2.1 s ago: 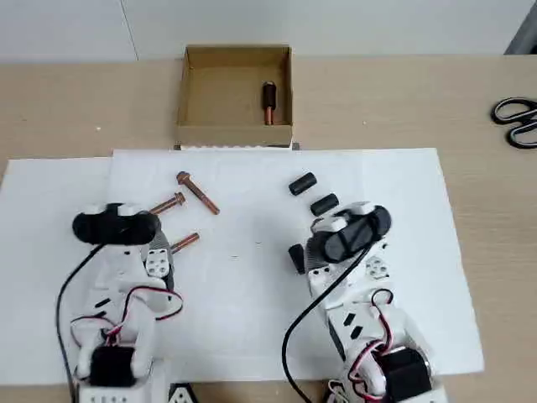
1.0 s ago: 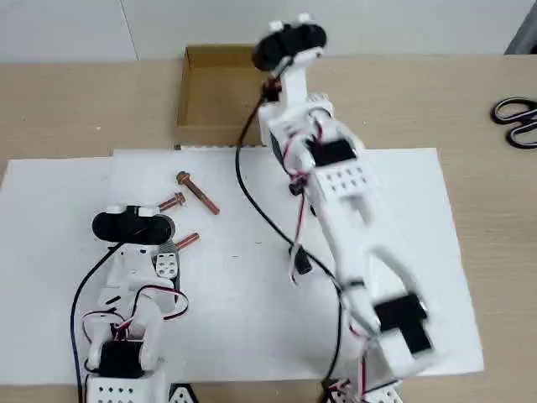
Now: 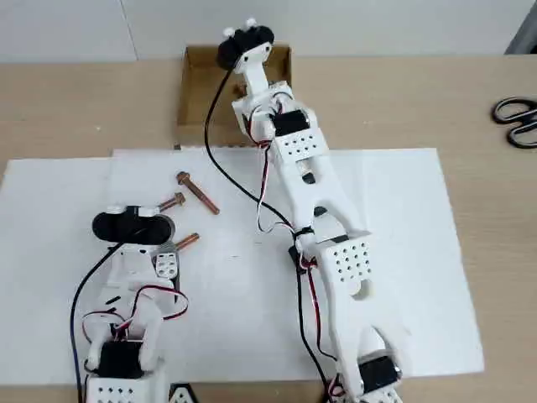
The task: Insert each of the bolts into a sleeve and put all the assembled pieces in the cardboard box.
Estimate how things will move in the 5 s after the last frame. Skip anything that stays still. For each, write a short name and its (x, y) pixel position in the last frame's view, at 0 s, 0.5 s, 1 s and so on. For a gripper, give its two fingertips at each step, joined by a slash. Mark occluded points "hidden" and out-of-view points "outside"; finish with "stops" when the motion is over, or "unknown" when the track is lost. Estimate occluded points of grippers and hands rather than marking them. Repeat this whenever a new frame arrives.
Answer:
copper bolt: (248, 97) (254, 99) (260, 101) (265, 103) stops
black sleeve: (248, 94) (254, 95) (260, 96) (264, 97) stops
black sleeve: (300, 259) (300, 259) (300, 259) (300, 259) (300, 259) (300, 259) (300, 259) (301, 255) (295, 242) hidden hidden
left gripper: (159, 217)/(169, 219) (159, 217)/(169, 219) (159, 217)/(169, 219) (159, 217)/(169, 219) (159, 217)/(169, 219) (159, 217)/(169, 219) (159, 217)/(169, 219) (159, 217)/(169, 219) (158, 215)/(167, 217) (149, 202)/(159, 205) (140, 190)/(150, 194)
right gripper: (241, 97)/(256, 89) (250, 124)/(267, 117) (259, 152)/(277, 146) (268, 186)/(289, 180) (276, 237)/(301, 228) (274, 259)/(308, 246) (282, 266)/(310, 253) (291, 260)/(308, 252) (294, 247)/(311, 240) (331, 254)/(349, 252) (369, 262)/(387, 265)

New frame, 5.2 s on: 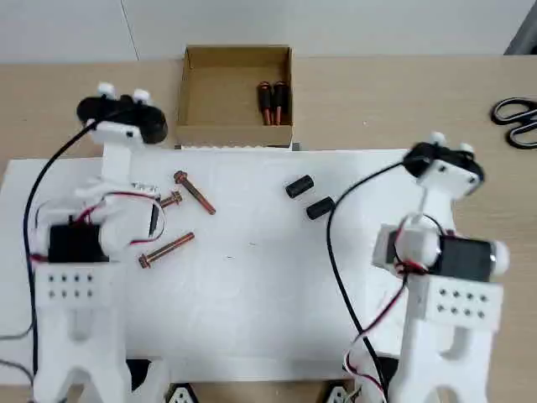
copper bolt: (155, 208) (155, 208) (155, 208) (155, 208) (155, 206) hidden hidden (148, 170) (157, 198) (186, 228) (220, 240)
black sleeve: hidden hidden hidden hidden hidden hidden (403, 230) (393, 233) hidden hidden hidden
left gripper: (136, 185)/(147, 189) (142, 190)/(156, 206) (143, 188)/(157, 208) (149, 194)/(161, 210) (158, 195)/(165, 205) (157, 176)/(164, 185) (151, 158)/(163, 166) (139, 159)/(156, 165) (144, 185)/(160, 187) (164, 214)/(181, 211) (202, 226)/(219, 222)
right gripper: (384, 265)/(403, 269) (391, 270)/(410, 277) (392, 270)/(410, 277) (392, 270)/(410, 277) (393, 266)/(411, 273) (397, 246)/(417, 252) (392, 231)/(414, 234) (369, 236)/(393, 233) (329, 246)/(350, 238) (272, 266)/(288, 253) (253, 276)/(268, 262)

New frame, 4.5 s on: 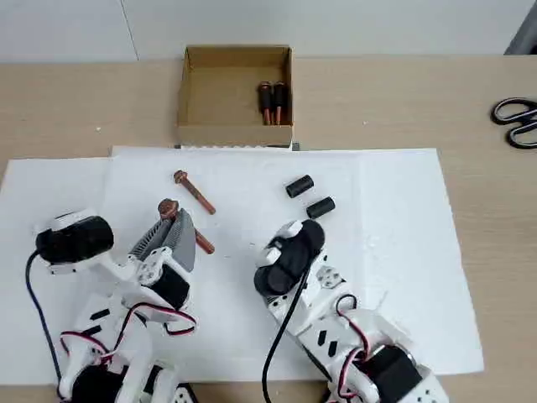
copper bolt: (186, 228) (220, 240) (222, 243) (236, 260) (249, 274) hidden hidden hidden (294, 92) (268, 79) (256, 92)
left gripper: (164, 214)/(181, 211) (202, 226)/(219, 222) (206, 228)/(222, 225) (218, 246)/(236, 247) (218, 258)/(244, 274) (198, 250)/(219, 265) (172, 236)/(183, 241) (171, 231)/(180, 235) (176, 228)/(185, 233) stops
right gripper: (272, 266)/(288, 253) (253, 276)/(268, 262) (243, 284)/(258, 269) (243, 284)/(258, 269) (243, 284)/(258, 269) (266, 266)/(282, 254) (296, 242)/(315, 234) (293, 173)/(312, 167) (283, 93)/(301, 88) (261, 77)/(277, 73) (248, 93)/(263, 86)

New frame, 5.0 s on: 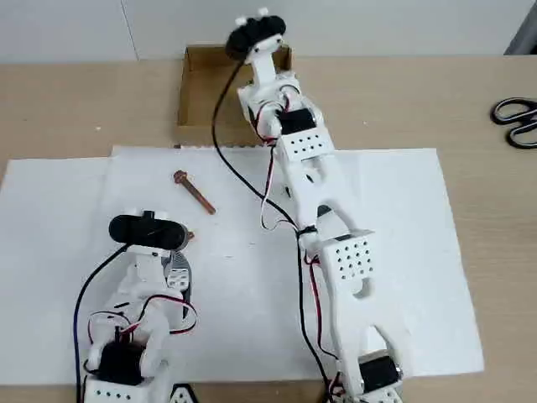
copper bolt: (256, 92) (252, 118) (251, 123) stops
right gripper: (248, 93)/(263, 86) (250, 109)/(272, 103) (258, 119)/(280, 115) (277, 150)/(302, 148) (300, 187)/(326, 186) (301, 192)/(327, 194) (302, 197)/(328, 202) (302, 197)/(328, 202) (303, 190)/(329, 195) (305, 188)/(331, 194) (309, 194)/(330, 207)

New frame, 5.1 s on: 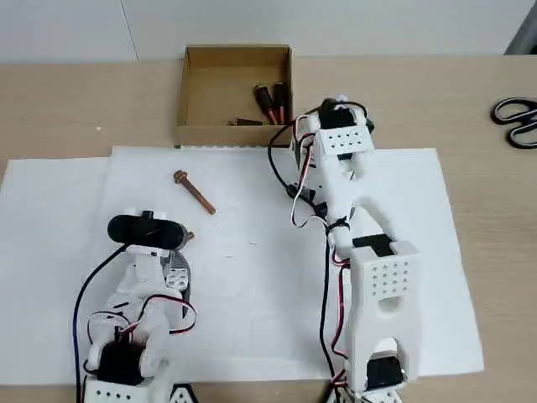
copper bolt: (195, 192) (194, 192) (192, 192) (192, 192) (192, 192) (192, 192) (192, 192) (192, 192) (192, 192) (185, 192) (178, 194)
black sleeve: (323, 207) (321, 207) (317, 206) (310, 195) hidden hidden hidden hidden hidden hidden hidden
left gripper: (175, 228)/(184, 233) (175, 228)/(184, 233) (175, 228)/(184, 233) (172, 228)/(182, 233) (154, 207)/(165, 208) (142, 183)/(156, 181) (160, 184)/(181, 176) (170, 191)/(195, 179) (173, 196)/(194, 182) (173, 189)/(186, 181) (163, 187)/(176, 180)
right gripper: (310, 196)/(329, 211) (312, 198)/(324, 214) (310, 196)/(320, 212) (300, 187)/(311, 201) (320, 226)/(333, 240) (346, 268)/(360, 282) (353, 268)/(368, 283) (355, 268)/(369, 283) (355, 268)/(369, 283) (356, 263)/(371, 278) (336, 259)/(353, 266)

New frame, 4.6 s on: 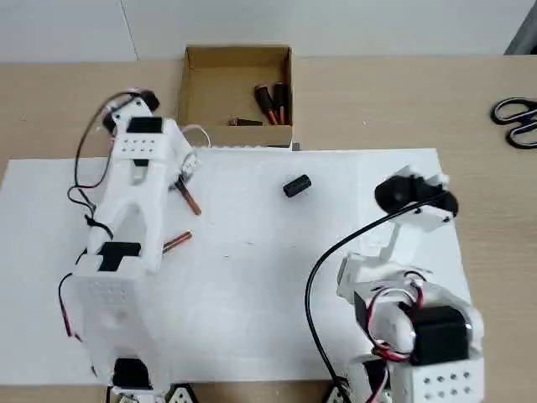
copper bolt: (184, 191) (176, 195) (169, 199) (179, 212) (215, 230) (235, 238) (239, 238) (249, 252) (255, 264) (264, 261) (283, 249)
black sleeve: hidden hidden hidden (284, 251) (261, 262) (250, 269) (252, 268) (256, 264) (256, 264) (263, 260) (282, 239)
left gripper: (173, 187)/(184, 181) (161, 187)/(174, 180) (148, 187)/(165, 179) (156, 197)/(176, 190) (195, 213)/(216, 209) (217, 217)/(238, 215) (222, 217)/(243, 216) (233, 232)/(253, 234) (234, 246)/(258, 252) (214, 240)/(244, 251) (175, 233)/(185, 233)
right gripper: (357, 262)/(372, 276) (331, 258)/(348, 264) (304, 255)/(324, 251) (272, 256)/(294, 245) (249, 269)/(270, 252) (237, 277)/(257, 255) (239, 277)/(258, 254) (245, 272)/(261, 250) (245, 272)/(261, 250) (252, 267)/(268, 246) (271, 244)/(290, 230)

